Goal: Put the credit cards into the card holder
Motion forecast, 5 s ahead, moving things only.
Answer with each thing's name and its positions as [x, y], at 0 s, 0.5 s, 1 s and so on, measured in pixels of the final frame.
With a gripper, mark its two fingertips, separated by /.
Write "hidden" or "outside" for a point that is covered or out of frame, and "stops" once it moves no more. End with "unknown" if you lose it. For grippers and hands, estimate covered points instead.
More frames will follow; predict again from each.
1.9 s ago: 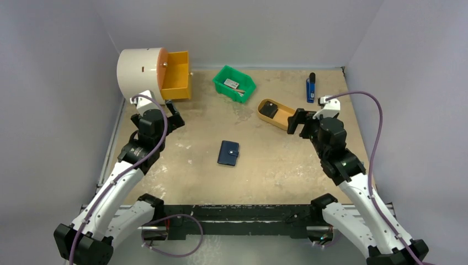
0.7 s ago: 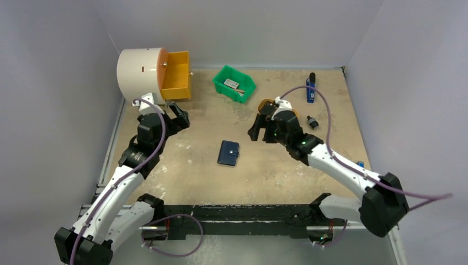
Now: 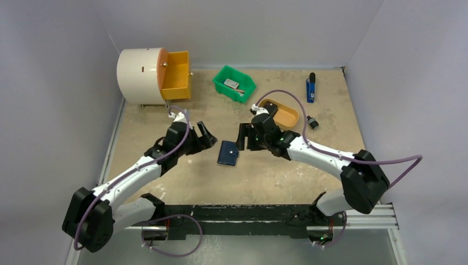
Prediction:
robot's left gripper: [201, 145]/[216, 139] [211, 151]/[223, 147] [217, 156]/[228, 152] [223, 160]/[232, 157] [222, 148]/[229, 146] [225, 149]/[227, 148] stops
robot's right gripper: [236, 145]/[250, 144] [237, 150]/[249, 149] [238, 151]/[249, 151] [241, 149]/[252, 149] [234, 150]/[243, 148] [232, 150]/[240, 148] [229, 150]/[236, 148] stops

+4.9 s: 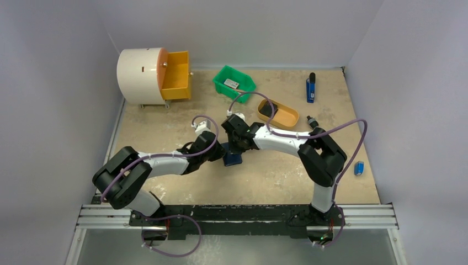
robot's left gripper: [225, 151]/[225, 150] [225, 150]/[226, 150] [225, 150]/[227, 149] [218, 153]/[228, 150] [216, 153]/[227, 149] [215, 153]/[225, 149] [221, 150]/[234, 146] [227, 151]/[241, 147] [227, 149]/[242, 146] [229, 149]/[245, 147] [226, 151]/[240, 149]
robot's right gripper: [234, 151]/[234, 151] [239, 152]/[239, 152] [248, 150]/[248, 150] [248, 155]/[260, 156] [243, 152]/[254, 153] [248, 152]/[249, 152] [249, 146]/[249, 146] stops

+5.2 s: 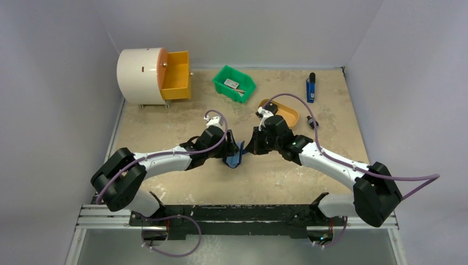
robot's left gripper: [227, 151]/[239, 149] [225, 149]/[239, 148] [223, 149]/[237, 147] [223, 151]/[234, 149] [215, 152]/[220, 152] [205, 151]/[218, 148] [215, 138]/[227, 136] [227, 149]/[241, 147] [228, 156]/[244, 155] stops
robot's right gripper: [246, 149]/[246, 149] [247, 150]/[247, 150] [253, 155]/[253, 155] [253, 155]/[253, 155] [253, 155]/[253, 155] [253, 157]/[253, 157] [252, 152]/[252, 152] stops

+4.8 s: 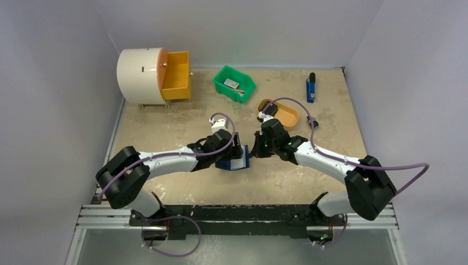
robot's left gripper: [226, 153]/[242, 151] [226, 155]/[241, 155] [227, 156]/[234, 156] [223, 155]/[225, 155] [212, 152]/[226, 152] [218, 145]/[233, 143] [224, 151]/[230, 151] [217, 155]/[219, 155] stops
robot's right gripper: [252, 153]/[252, 153] [252, 153]/[252, 153] [252, 153]/[252, 153] [253, 154]/[253, 154] [253, 153]/[253, 153] [252, 153]/[252, 153] [252, 153]/[252, 153] [254, 157]/[254, 157] [249, 154]/[258, 153] [236, 158]/[239, 158] [238, 161]/[241, 161]

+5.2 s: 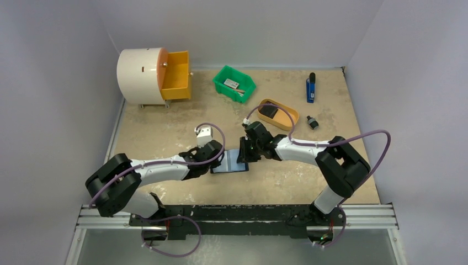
robot's left gripper: [213, 158]/[217, 158] [217, 146]/[224, 145] [219, 158]/[221, 157] [216, 157]/[219, 157] [213, 157]/[218, 156] [216, 154]/[221, 153] [208, 147]/[215, 145] [226, 149]/[232, 148] [221, 156]/[226, 155] stops
robot's right gripper: [238, 161]/[241, 161] [238, 161]/[241, 160] [238, 161]/[241, 160] [238, 160]/[241, 160] [237, 158]/[242, 157] [235, 151]/[243, 151] [267, 107]/[280, 114] [271, 102]/[283, 112] [275, 105]/[283, 112] [272, 107]/[280, 114] [272, 108]/[280, 114]

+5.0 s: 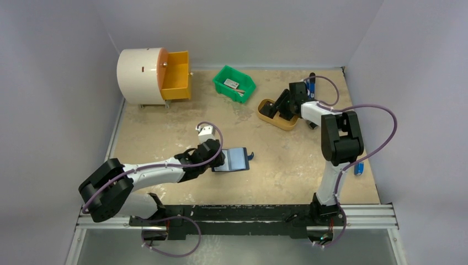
black credit card: [268, 110] [268, 110] [268, 110] [269, 110] [270, 110] [270, 109] [270, 106] [270, 99] [260, 114] [244, 149] [239, 152]
robot's left gripper: [219, 156]/[224, 156] [219, 156]/[223, 156] [219, 156]/[223, 156] [219, 156]/[223, 156] [218, 157]/[223, 156] [218, 157]/[223, 156] [218, 155]/[223, 154] [217, 153]/[222, 152] [213, 148]/[218, 147] [211, 148]/[216, 147] [211, 155]/[216, 154]
robot's right gripper: [272, 108]/[280, 115] [272, 109]/[277, 113] [274, 111]/[277, 113] [275, 111]/[276, 112] [276, 111]/[276, 111] [276, 108]/[276, 108] [274, 103]/[274, 103] [275, 99]/[275, 99] [256, 112]/[256, 112] [248, 145]/[248, 145] [241, 147]/[241, 147]

